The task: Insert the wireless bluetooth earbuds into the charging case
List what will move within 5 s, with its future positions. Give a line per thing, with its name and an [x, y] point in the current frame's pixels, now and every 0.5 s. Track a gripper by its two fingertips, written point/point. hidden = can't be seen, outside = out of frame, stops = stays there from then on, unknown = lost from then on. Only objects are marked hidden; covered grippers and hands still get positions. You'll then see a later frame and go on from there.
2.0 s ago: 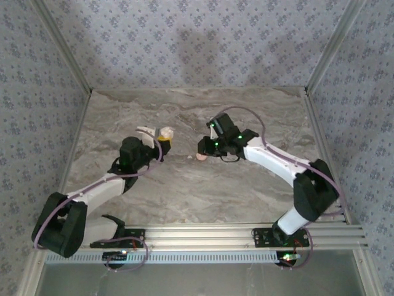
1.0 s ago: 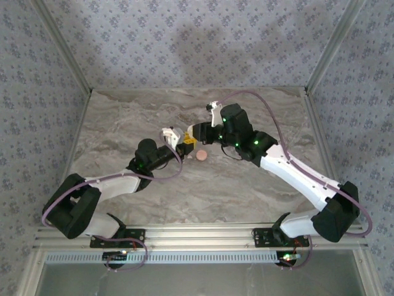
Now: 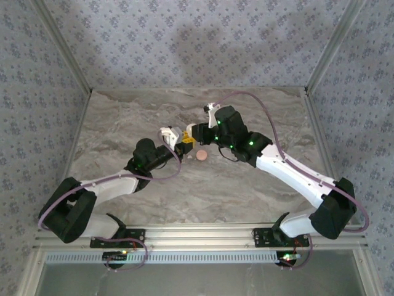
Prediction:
white charging case: [192, 130] [191, 130] [191, 130] [190, 130] [189, 129] [188, 129] [187, 128] [187, 126] [186, 125] [185, 125] [180, 124]
robot's left gripper: [193, 135]/[195, 137] [192, 135]/[194, 137] [192, 135]/[194, 137] [191, 134]/[193, 137] [190, 135]/[192, 137] [189, 134]/[191, 137] [188, 132]/[190, 135] [188, 131]/[190, 133] [186, 130]/[189, 132] stops
robot's right gripper: [193, 129]/[197, 128] [193, 129]/[197, 128] [193, 129]/[197, 128] [193, 129]/[198, 128] [192, 130]/[197, 129] [192, 130]/[197, 129] [192, 130]/[197, 129] [192, 130]/[198, 129] [190, 131]/[199, 129] [190, 129]/[201, 126] [202, 136]/[212, 135]

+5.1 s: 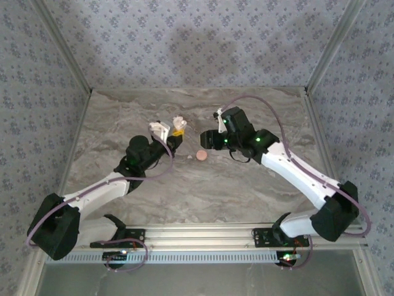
white charging case: [179, 123] [150, 121] [148, 120] [145, 120] [143, 120] [142, 119] [141, 119] [138, 119] [136, 120] stops
white earbud: [176, 117] [176, 117] [176, 117] [176, 117] [176, 118] [173, 122] [170, 134] [170, 134] [170, 135] [171, 136] [171, 139]
robot's left gripper: [179, 128]/[182, 130] [152, 126]/[155, 126] [143, 128]/[146, 128] [144, 128]/[147, 128] [144, 124]/[147, 125] [144, 125]/[146, 125] [142, 124]/[145, 124] [139, 125]/[142, 125] [137, 126]/[140, 126] stops
robot's right gripper: [202, 139]/[213, 139] [186, 127]/[197, 126] [174, 115]/[186, 114] [170, 112]/[181, 110] [167, 109]/[176, 110] [166, 117]/[172, 117] [164, 130]/[170, 130] [165, 113]/[171, 113] [161, 130]/[168, 129] [163, 132]/[169, 132] [170, 144]/[175, 143]

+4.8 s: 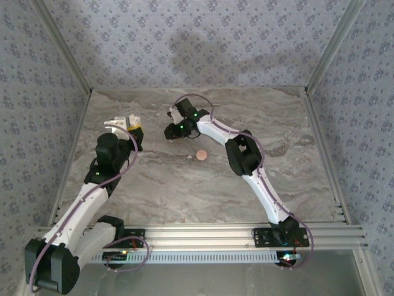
white earbud: [171, 139] hidden hidden hidden [169, 141] [173, 147] [176, 153] [178, 159] [179, 160] [179, 160] hidden
robot's right gripper: [166, 137]/[171, 136] [172, 150]/[177, 149] [166, 133]/[175, 131] [167, 137]/[174, 135] [166, 135]/[172, 134] [168, 136]/[172, 135] [173, 147]/[176, 145] [177, 155]/[182, 151] [174, 152]/[181, 148] [176, 159]/[183, 155] [177, 163]/[184, 160]

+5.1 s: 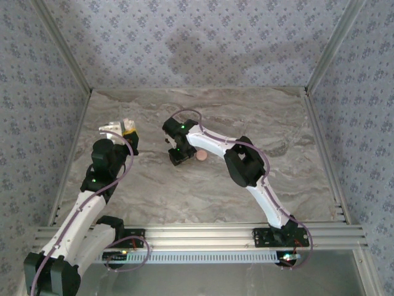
robot's right gripper: [177, 163]/[184, 160] [180, 163]/[184, 160] [199, 171]/[202, 167] [187, 155]/[192, 154] [180, 159]/[187, 158] [179, 161]/[185, 160] [179, 160]/[183, 160] [189, 168]/[192, 166] [202, 175]/[204, 172] [203, 180]/[204, 177] [207, 188]/[206, 184]

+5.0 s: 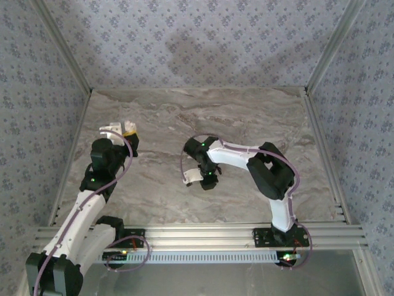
white charging case: [130, 126] [131, 127] [131, 127] [132, 126] [132, 126] [132, 126] [133, 126] [135, 128] [151, 133] [176, 145] [191, 152]
robot's left gripper: [131, 132]/[134, 132] [131, 133]/[134, 133] [133, 132]/[137, 132] [134, 132]/[137, 132] [134, 132]/[137, 132] [134, 132]/[137, 132] [134, 132]/[137, 132] [134, 132]/[137, 132] [150, 137]/[152, 137] [178, 152]/[180, 154] [190, 156]/[191, 158]
robot's right gripper: [207, 188]/[206, 184] [205, 189]/[203, 179] [200, 178]/[208, 175] [203, 179]/[211, 181] [204, 182]/[212, 183] [207, 185]/[212, 186] [206, 186]/[212, 187] [206, 186]/[210, 187] [203, 179]/[207, 180] [206, 162]/[210, 162] [202, 151]/[205, 151]

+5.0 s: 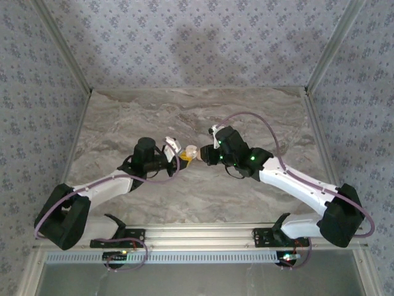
robot's right gripper: [202, 151]/[206, 151] [194, 149]/[198, 148] [194, 145]/[197, 144] [193, 144]/[197, 143] [193, 142]/[196, 141] [191, 142]/[194, 141] [192, 144]/[195, 142] [191, 144]/[195, 143] [189, 145]/[192, 143] [188, 147]/[192, 145] [191, 148]/[195, 146]

